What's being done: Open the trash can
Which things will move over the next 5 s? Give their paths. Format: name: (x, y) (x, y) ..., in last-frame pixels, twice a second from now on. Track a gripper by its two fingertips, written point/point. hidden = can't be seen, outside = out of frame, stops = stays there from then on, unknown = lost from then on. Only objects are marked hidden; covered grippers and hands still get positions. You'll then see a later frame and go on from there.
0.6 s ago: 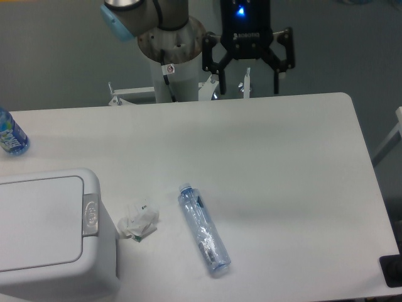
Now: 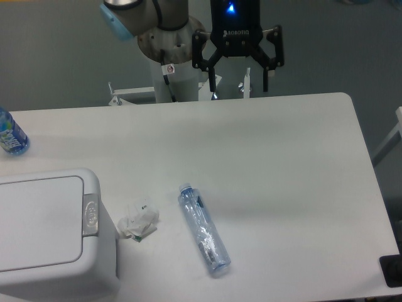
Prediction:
gripper: (264, 89)/(215, 89) (256, 111)/(207, 115) (228, 165)/(177, 169) (187, 193)/(136, 195) (162, 200)/(111, 199) (151, 206)/(100, 204) (147, 210)/(96, 208) (143, 212)/(93, 210) stops

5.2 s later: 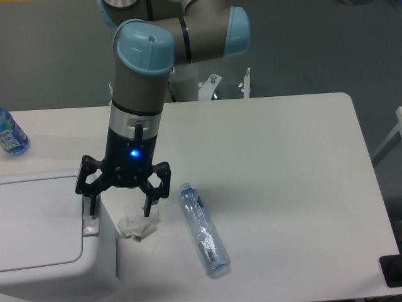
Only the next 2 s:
gripper: (144, 214)/(94, 212) (145, 215)/(94, 213) (149, 213)/(94, 209) (255, 176)/(200, 184) (330, 144)/(276, 150)

